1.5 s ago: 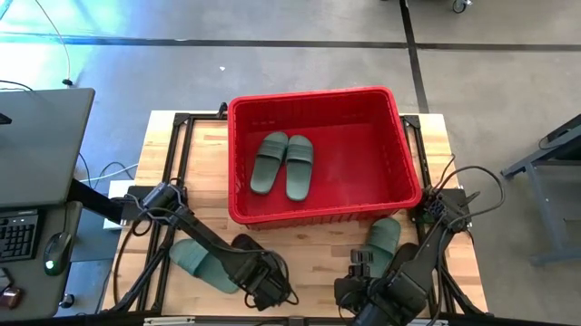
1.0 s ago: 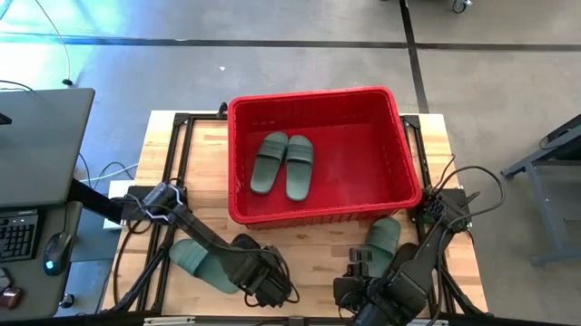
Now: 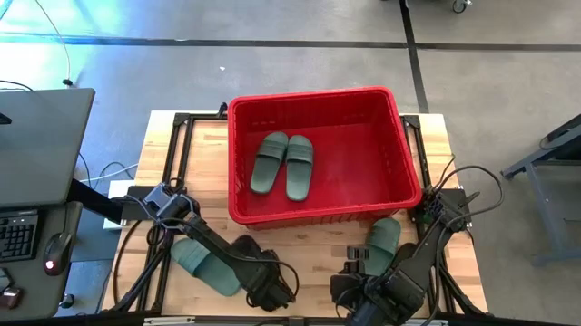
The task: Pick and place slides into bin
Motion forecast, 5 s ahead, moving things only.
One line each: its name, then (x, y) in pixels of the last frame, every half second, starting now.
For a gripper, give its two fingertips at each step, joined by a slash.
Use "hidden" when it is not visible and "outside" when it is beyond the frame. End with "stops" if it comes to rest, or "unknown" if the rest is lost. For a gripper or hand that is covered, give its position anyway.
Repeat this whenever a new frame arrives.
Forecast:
black slide sandal: (259, 265) (279, 238) (299, 211) (320, 184) (324, 169) (327, 158) (329, 161) stops
left gripper: (256, 269)/(261, 264) (276, 237)/(280, 232) (296, 206)/(299, 200) (316, 174)/(318, 168) (324, 163)/(325, 158) (331, 155)/(332, 150) (332, 157)/(332, 151) (333, 162)/(334, 146) (335, 172)/(337, 143) (337, 182)/(340, 150) (338, 186)/(341, 153)
right gripper: (373, 277)/(381, 299) (374, 279)/(380, 301) (375, 281)/(379, 302) (376, 283)/(378, 304) (375, 286)/(369, 307) (374, 289)/(362, 309) (376, 290)/(367, 310) (385, 294)/(386, 314) (388, 297)/(409, 310) (387, 296)/(409, 307) (386, 295)/(407, 304)

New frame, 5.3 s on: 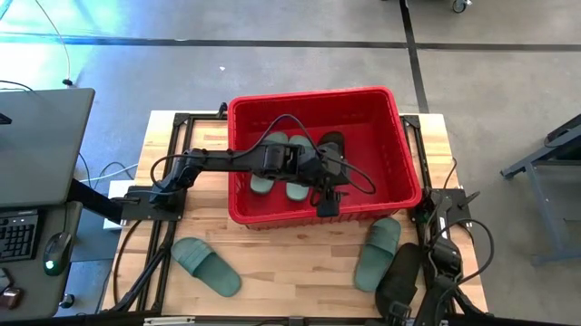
black slide sandal: (399, 280) (399, 279) (397, 281) (388, 292) (373, 294) (356, 282) (349, 233) (369, 165) (364, 146) (358, 159) (352, 167)
green slide sandal: (377, 254) (377, 254) (377, 254) (375, 253) (372, 252) (364, 247) stops
left gripper: (338, 187)/(341, 154) (338, 188)/(341, 154) (339, 192)/(343, 158) (347, 207)/(353, 177) (350, 209)/(361, 188) (333, 175)/(342, 152) (324, 169)/(330, 141) (318, 172)/(325, 143) (314, 162)/(320, 130) (315, 162)/(321, 130) (314, 170)/(321, 142)
right gripper: (386, 294)/(405, 303) (388, 296)/(400, 302) (388, 299)/(394, 302) (379, 306)/(385, 310) (369, 310)/(373, 314) (352, 302)/(354, 307) (349, 252)/(347, 257) (366, 176)/(364, 180) (352, 148)/(350, 153) (344, 154)/(342, 159) (338, 160)/(336, 164)

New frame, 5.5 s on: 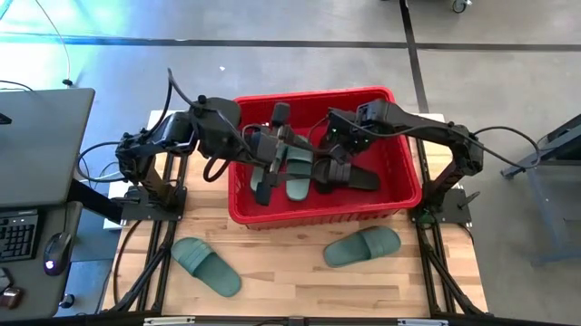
left gripper: (313, 178)/(321, 153) (313, 178)/(321, 153) (313, 178)/(321, 153) (313, 178)/(321, 153) (313, 178)/(321, 153) (313, 178)/(321, 153) (313, 178)/(321, 153) (313, 178)/(321, 153) (306, 189)/(317, 167) (299, 208)/(313, 187) (296, 226)/(311, 205)
right gripper: (332, 166)/(330, 170) (332, 165)/(330, 171) (332, 164)/(330, 171) (332, 163)/(330, 172) (332, 158)/(329, 178) (332, 158)/(328, 180) (330, 156)/(326, 179) (325, 156)/(321, 179) (316, 167)/(316, 191) (322, 186)/(326, 210) (338, 205)/(345, 229)

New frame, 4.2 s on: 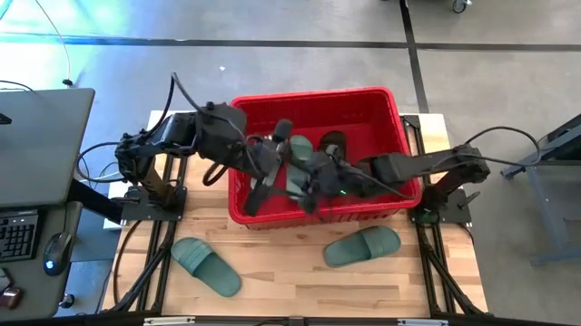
green slide sandal: (362, 246) (362, 246) (362, 246) (362, 246) (362, 245) (362, 244) (350, 255) (333, 266) (342, 152) (349, 135) (355, 147)
left gripper: (300, 197)/(314, 176) (298, 215)/(312, 194) (295, 234)/(310, 212) (292, 253)/(308, 230) (291, 253)/(307, 230) (290, 253)/(307, 230) (282, 262)/(297, 247) (260, 279)/(279, 264) (251, 273)/(271, 254) (256, 269)/(274, 251) (257, 269)/(273, 251)
right gripper: (312, 174)/(314, 198) (329, 193)/(333, 218) (345, 213)/(353, 237) (361, 233)/(372, 256) (364, 235)/(372, 251) (368, 237)/(372, 246) (358, 242)/(361, 248) (346, 245)/(348, 250) (357, 140)/(357, 145) (358, 129)/(359, 135) (361, 139)/(364, 144)

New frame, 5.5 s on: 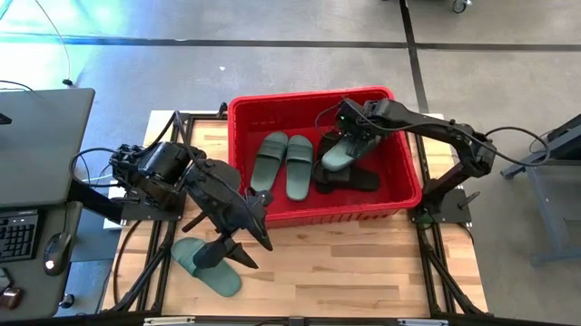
left gripper: (258, 268)/(272, 251) (258, 268)/(272, 251) (244, 288)/(260, 272) (231, 308)/(248, 292) (227, 312)/(247, 297) (227, 301)/(248, 288) (210, 280)/(229, 269) (196, 270)/(212, 256) (191, 265)/(204, 254) (192, 264)/(198, 259) (197, 275)/(202, 271)
right gripper: (359, 140)/(362, 147) (354, 135)/(362, 154) (337, 149)/(343, 170) (321, 163)/(323, 186) (312, 199)/(314, 219) (310, 243)/(313, 257) (312, 253)/(314, 268) (310, 247)/(311, 263) (307, 243)/(308, 258) (305, 241)/(305, 256) (304, 236)/(304, 252)

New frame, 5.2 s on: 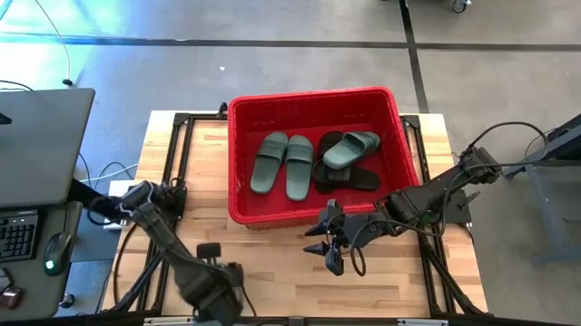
left gripper: (199, 280)/(204, 276) (243, 226)/(246, 222) (287, 173)/(289, 168) (292, 170)/(293, 165) (296, 170)/(297, 161) (288, 193)/(293, 172) (269, 223)/(278, 198) (232, 245)/(240, 228) (197, 263)/(204, 248) (176, 280)/(183, 266) (173, 294)/(182, 282)
right gripper: (304, 235)/(303, 250) (312, 242)/(313, 259) (320, 250)/(323, 269) (320, 245)/(322, 264) (321, 242)/(322, 260) (340, 247)/(339, 265) (367, 256)/(368, 273) (384, 266)/(395, 284) (404, 258)/(421, 273) (414, 241)/(432, 253) (409, 234)/(427, 246)

